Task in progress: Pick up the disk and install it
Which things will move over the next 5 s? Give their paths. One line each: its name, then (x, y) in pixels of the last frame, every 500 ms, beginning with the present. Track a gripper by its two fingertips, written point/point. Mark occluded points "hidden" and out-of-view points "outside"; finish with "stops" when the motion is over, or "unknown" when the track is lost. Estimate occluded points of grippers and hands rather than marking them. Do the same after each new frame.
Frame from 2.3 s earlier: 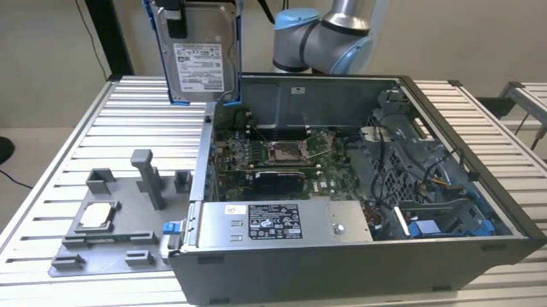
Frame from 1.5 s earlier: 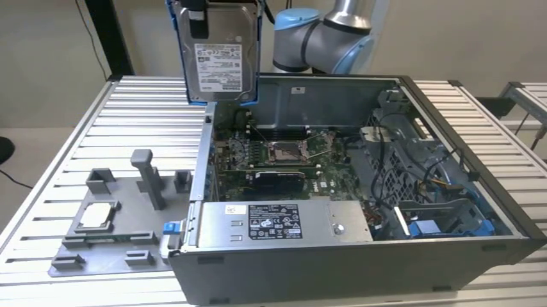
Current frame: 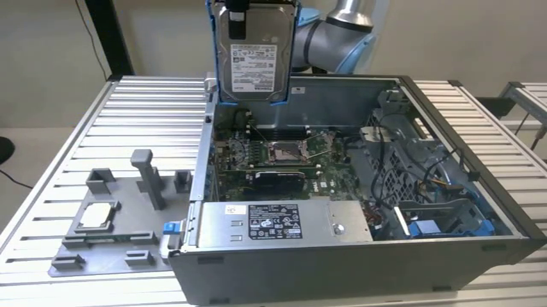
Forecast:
hard disk in blue caddy: (254, 49) (266, 49) (278, 49) (290, 49) (302, 49) (312, 49) (325, 49) (334, 50) (343, 50) (350, 50) (356, 50)
gripper: (241, 33)/(241, 33) (253, 33)/(253, 33) (265, 33)/(265, 33) (277, 34)/(277, 34) (289, 34)/(289, 34) (301, 34)/(301, 34) (312, 35)/(312, 35) (322, 35)/(322, 35) (332, 35)/(332, 35) (340, 35)/(340, 35) (344, 35)/(344, 35)

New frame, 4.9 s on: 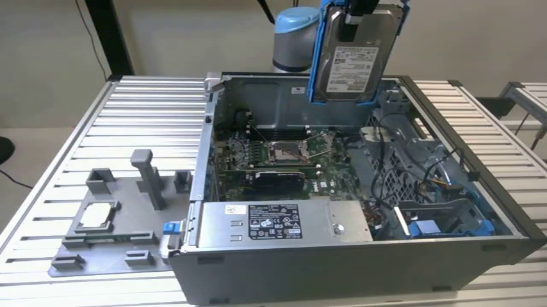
hard disk in blue caddy: (356, 50) (357, 51) (359, 53) (361, 56) (364, 59) (368, 63) (372, 69) (378, 75) (384, 79) (389, 83) (396, 88)
gripper: (343, 35)/(343, 35) (344, 36)/(344, 36) (345, 38)/(345, 38) (348, 41)/(348, 41) (351, 44)/(351, 44) (355, 48)/(355, 48) (360, 54)/(360, 54) (366, 60)/(366, 60) (369, 64)/(369, 64) (375, 67)/(375, 67) (383, 72)/(383, 72)

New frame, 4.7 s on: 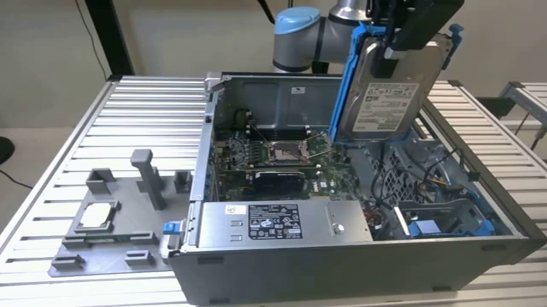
hard disk in blue caddy: (391, 84) (399, 90) (407, 96) (415, 102) (425, 108) (437, 113) (446, 117) (448, 118) (448, 118) (449, 119) (454, 129)
gripper: (378, 69)/(378, 69) (386, 75)/(386, 75) (393, 81)/(393, 81) (401, 87)/(401, 87) (411, 92)/(411, 92) (424, 98)/(424, 98) (434, 102)/(434, 102) (434, 102)/(434, 102) (434, 102)/(434, 102) (434, 102)/(434, 102) (438, 107)/(438, 107)

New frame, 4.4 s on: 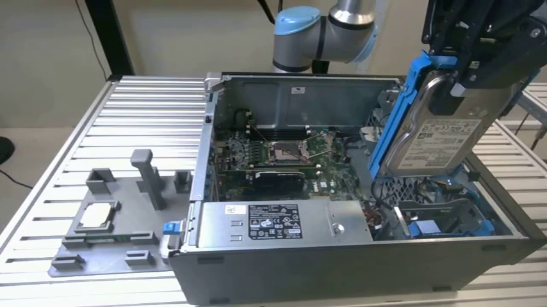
hard disk in blue caddy: (448, 118) (453, 127) (459, 136) (464, 145) (476, 151) (492, 156) (495, 159) (494, 162) (493, 165) (492, 166) (487, 166)
gripper: (434, 102)/(434, 102) (437, 105)/(437, 105) (443, 116)/(443, 116) (452, 130)/(452, 130) (470, 136)/(470, 136) (486, 141)/(486, 141) (492, 146)/(492, 146) (491, 148)/(491, 148) (488, 152)/(488, 152) (487, 152)/(487, 152) (484, 152)/(484, 152)

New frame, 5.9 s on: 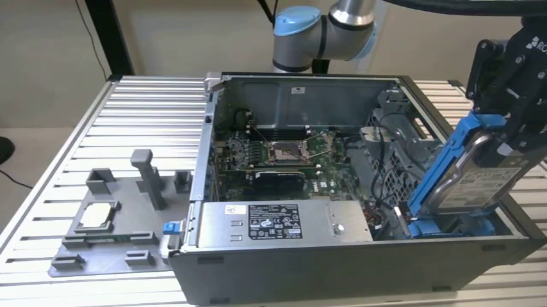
hard disk in blue caddy: (480, 165) (478, 165) (478, 164) (477, 164) (476, 164) (474, 167) (472, 169) (469, 172) (466, 175) (464, 179) (461, 183)
gripper: (477, 151)/(477, 151) (475, 150)/(475, 150) (474, 150)/(474, 150) (473, 149)/(473, 149) (473, 151)/(473, 151) (472, 153)/(472, 153) (469, 156)/(469, 156) (467, 158)/(467, 158) (465, 162)/(465, 162) (461, 166)/(461, 166) (458, 171)/(458, 171)

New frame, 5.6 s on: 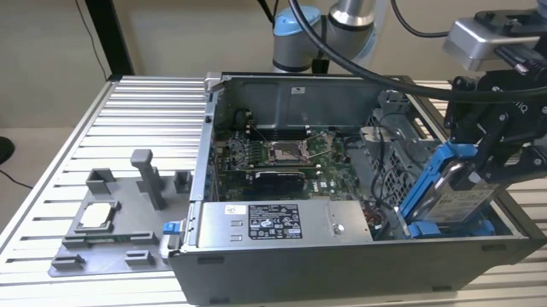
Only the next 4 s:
hard disk in blue caddy: (458, 188) (455, 191) (452, 195) (450, 199) (447, 203) (445, 207) (442, 212) (426, 234) (426, 234)
gripper: (454, 176)/(454, 176) (451, 180)/(451, 180) (448, 184)/(448, 184) (448, 184)/(448, 184) (448, 184)/(448, 184) (448, 183)/(448, 183) (436, 151)/(474, 207) stops

